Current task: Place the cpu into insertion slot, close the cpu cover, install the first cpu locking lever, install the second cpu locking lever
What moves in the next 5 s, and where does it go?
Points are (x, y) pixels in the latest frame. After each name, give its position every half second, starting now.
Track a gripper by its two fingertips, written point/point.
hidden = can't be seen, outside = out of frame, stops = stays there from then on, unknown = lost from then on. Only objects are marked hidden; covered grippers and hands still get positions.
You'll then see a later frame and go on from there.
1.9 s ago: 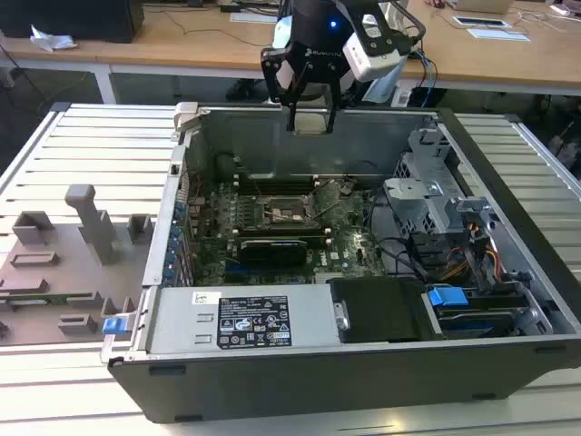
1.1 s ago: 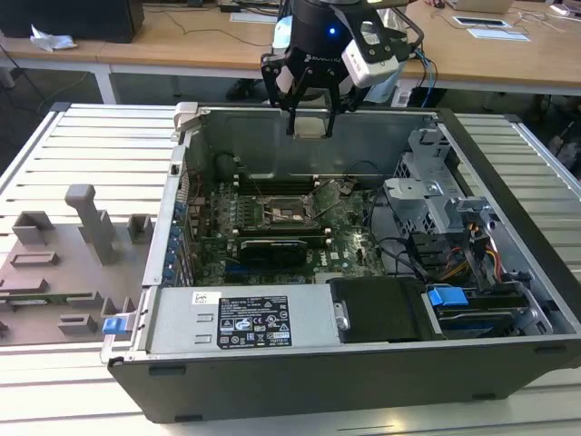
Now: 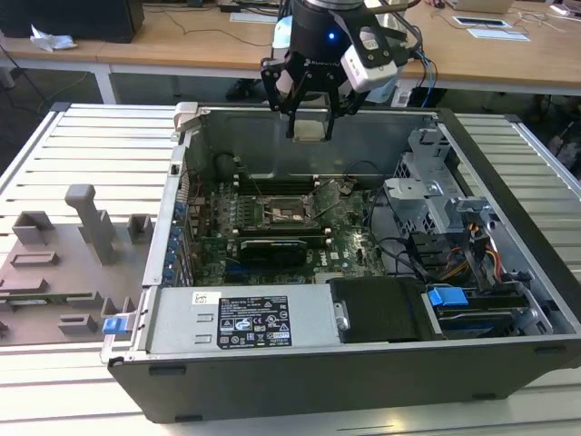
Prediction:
silver cpu chip: (309, 131) (309, 131) (309, 132) (309, 133) (309, 135) (308, 138) (308, 140) (308, 142) (307, 144) stops
gripper: (324, 138)/(293, 136) (324, 138)/(293, 137) (324, 139)/(292, 137) (324, 140)/(292, 138) (323, 143)/(292, 141) (323, 145)/(292, 143) (323, 147)/(292, 145) (322, 149)/(292, 148) (322, 151)/(291, 150) stops

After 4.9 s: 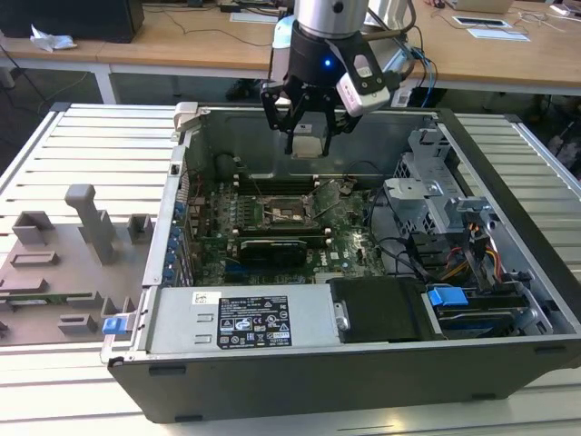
silver cpu chip: (307, 147) (307, 149) (307, 151) (306, 152) (306, 154) (306, 157) (305, 159) (304, 163) (303, 168) (299, 171) (294, 174)
gripper: (321, 154)/(291, 152) (321, 155)/(291, 154) (321, 157)/(291, 156) (321, 158)/(291, 157) (320, 160)/(291, 159) (320, 162)/(290, 161) (320, 165)/(290, 164) (319, 167)/(290, 166) (319, 173)/(290, 172) (309, 176)/(280, 175) (307, 180)/(278, 179)

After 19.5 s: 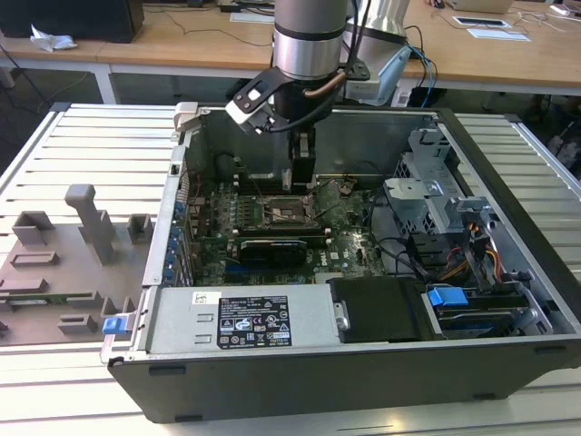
silver cpu chip: (297, 180) (296, 181) (295, 183) (295, 185) (294, 186) (294, 190) (293, 195) (293, 199) stops
gripper: (298, 193)/(297, 174) (298, 193)/(297, 174) (299, 193)/(296, 174) (298, 195)/(295, 176) (297, 201)/(294, 182) (296, 206)/(293, 186) (295, 209)/(293, 190) (295, 212)/(292, 193) (295, 216)/(292, 196) stops

